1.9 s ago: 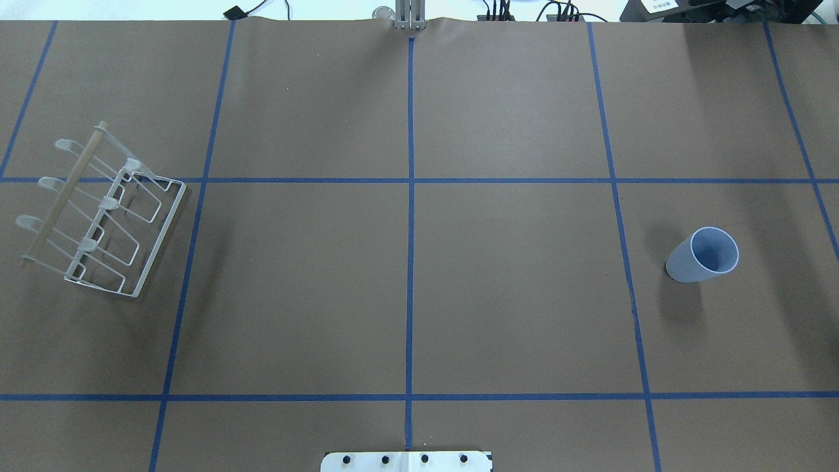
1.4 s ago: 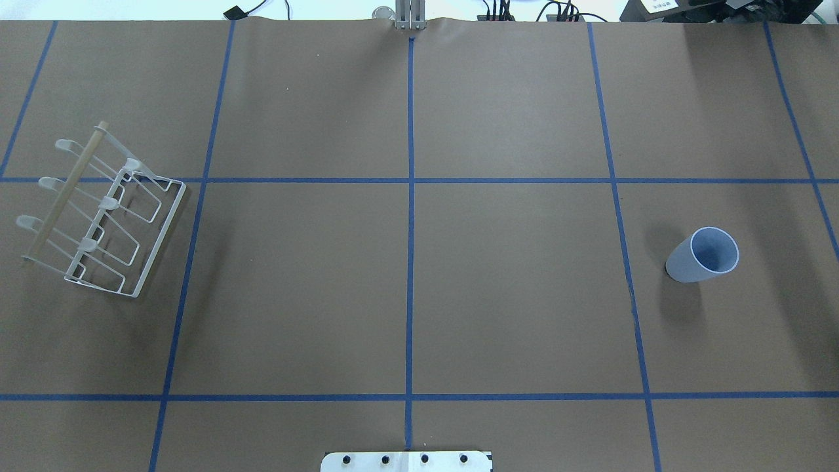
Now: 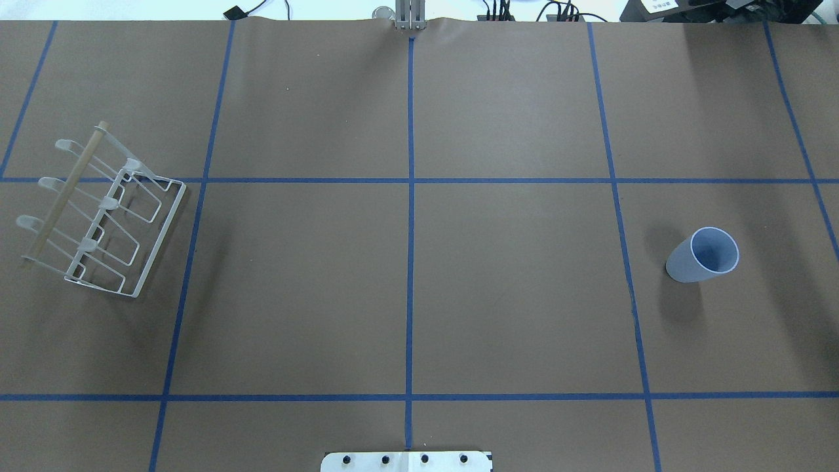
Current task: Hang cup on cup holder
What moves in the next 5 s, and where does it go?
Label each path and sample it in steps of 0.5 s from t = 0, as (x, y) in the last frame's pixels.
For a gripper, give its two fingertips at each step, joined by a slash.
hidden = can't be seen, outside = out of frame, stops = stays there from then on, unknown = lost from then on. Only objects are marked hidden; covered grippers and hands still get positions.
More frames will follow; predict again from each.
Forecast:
light blue cup: (703, 254) (703, 254) (703, 254) (703, 254) (703, 254) (703, 254) (703, 254) (692, 248) (677, 238) (637, 202) (566, 148)
robot's left gripper: outside outside outside outside outside outside outside outside outside outside outside/(6, 79)
robot's right gripper: outside outside outside (753, 187)/(800, 186) (717, 212)/(762, 212) (705, 237)/(750, 235) (702, 247)/(745, 244) (706, 250)/(729, 248) (704, 241)/(706, 241) (665, 205)/(667, 205) (589, 151)/(591, 151)

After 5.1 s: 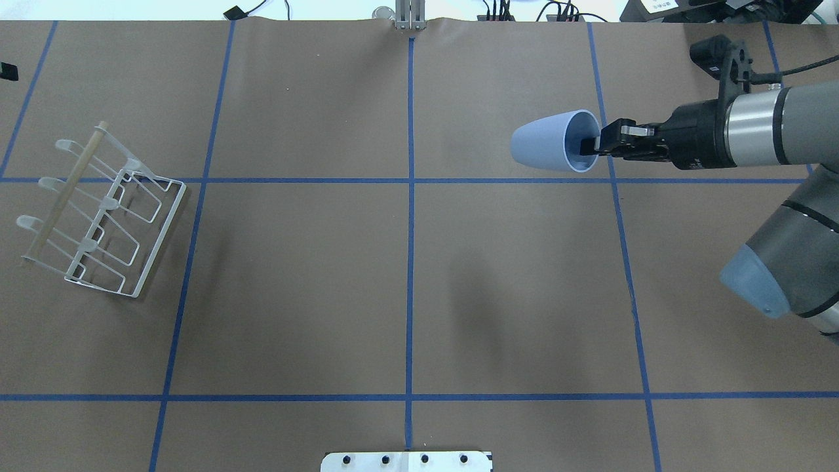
light blue cup: (556, 142) (500, 137) (450, 146) (422, 162) (398, 180) (382, 192) (382, 193) (383, 192) (385, 199) (346, 155) (308, 110)
robot's left gripper: outside/(15, 74) (44, 70)/(56, 40) (145, 75)/(132, 18) (280, 114)/(260, 50) (331, 146)/(313, 83) (354, 174)/(339, 111) (360, 185)/(344, 122) (360, 191)/(343, 130) (366, 199)/(353, 152) (345, 166)/(337, 118) (302, 104)/(305, 56)
robot's right gripper: (579, 148)/(581, 148) (521, 147)/(522, 149) (479, 158)/(479, 160) (446, 177)/(446, 178) (428, 200)/(429, 201) (419, 205)/(420, 206) (419, 206)/(419, 207) (418, 204)/(419, 205) (424, 181)/(431, 205) (487, 117)/(497, 152) (571, 51)/(603, 70)

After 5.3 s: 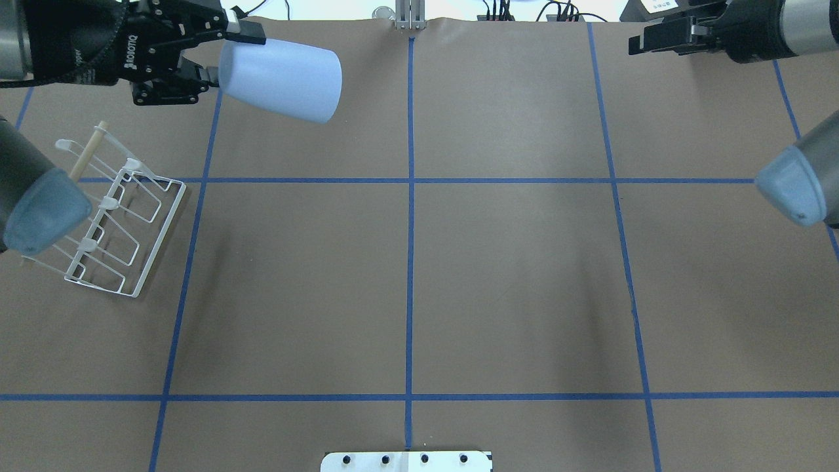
light blue cup: (282, 79) (220, 87) (159, 95) (121, 106) (106, 121) (107, 133) (117, 145) (121, 152) (139, 170) (156, 185) (155, 185)
robot's left gripper: (250, 79)/(265, 38) (168, 64)/(196, 35) (118, 72)/(152, 55) (70, 86)/(110, 82) (64, 103)/(105, 102) (75, 107)/(116, 108) (88, 119)/(128, 120) (97, 132)/(136, 134) (76, 118)/(125, 122) (55, 107)/(115, 116) outside/(30, 121)
robot's right gripper: (629, 46)/(674, 47) (716, 72)/(769, 62) (782, 117)/(838, 103) (813, 146)/outside (817, 149)/outside (816, 148)/outside (817, 148)/outside (817, 148)/outside (816, 146)/outside (817, 148)/outside (833, 156)/outside

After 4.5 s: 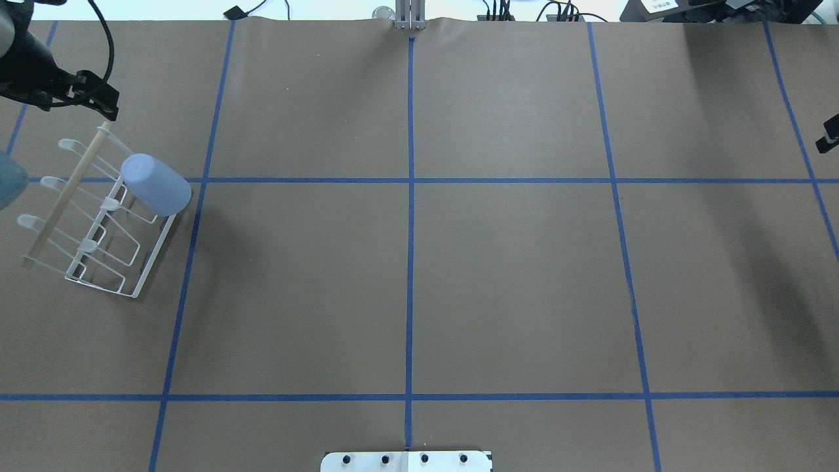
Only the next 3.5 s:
robot's left gripper: (52, 106)/(113, 116) outside/(25, 122) outside outside outside outside stops
robot's right gripper: (818, 148)/outside (833, 157)/outside outside outside outside stops

